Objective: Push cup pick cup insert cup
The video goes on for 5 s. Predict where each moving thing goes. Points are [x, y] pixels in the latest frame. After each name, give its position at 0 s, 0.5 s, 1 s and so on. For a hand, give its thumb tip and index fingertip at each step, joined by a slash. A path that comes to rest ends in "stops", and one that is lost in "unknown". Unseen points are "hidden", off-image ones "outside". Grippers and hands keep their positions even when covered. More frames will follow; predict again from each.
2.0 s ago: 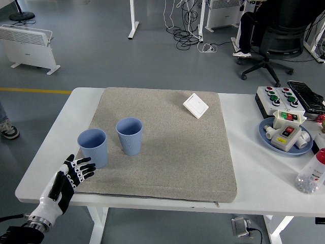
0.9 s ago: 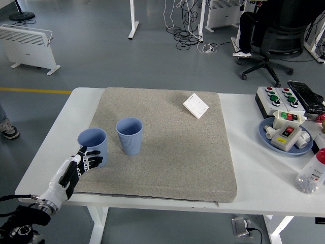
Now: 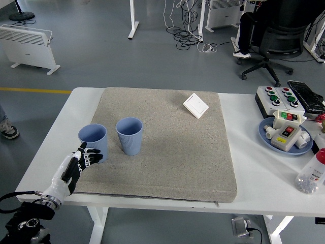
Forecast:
blue ribbed cup: [94, 143] [94, 139] [94, 135] [94, 133] [92, 130] [92, 127] [93, 125] [93, 123] [94, 121] stops
black and white robot hand: [85, 142]/[100, 151] [88, 138]/[102, 146] [93, 133]/[105, 142] [92, 131]/[104, 140] [91, 128]/[101, 138] [91, 126]/[101, 136] [93, 123]/[102, 134] [95, 121]/[104, 132] [97, 118]/[106, 129] [100, 117]/[107, 129] [98, 119]/[106, 131]

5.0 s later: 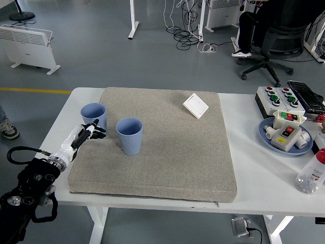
blue ribbed cup: [130, 136] [130, 136] [130, 136] [130, 136] [130, 136] [130, 137] [130, 134] [113, 94] [92, 86] [87, 92] [89, 97]
black and white robot hand: [98, 119]/[106, 131] [94, 100]/[99, 112] [136, 114]/[131, 104] [147, 135]/[144, 106] [140, 146]/[141, 116] [135, 145]/[140, 120] [135, 142]/[141, 117] [119, 103]/[123, 76] [100, 93]/[101, 67] [95, 99]/[95, 73] [96, 104]/[96, 79]

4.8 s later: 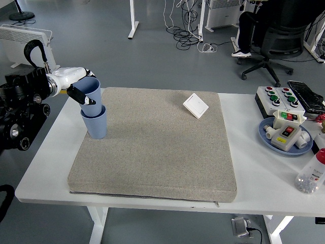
blue ribbed cup: [88, 96] [90, 99] [92, 109] [93, 116] stops
black and white robot hand: [95, 103]/[95, 78] [97, 105]/[97, 81] [99, 106]/[97, 78] [101, 102]/[95, 71] [95, 64]/[79, 45] [42, 50]/[45, 48] [33, 108]/[49, 106] [30, 131]/[48, 129] [33, 136]/[51, 133] [39, 136]/[56, 134] [40, 136]/[56, 134]

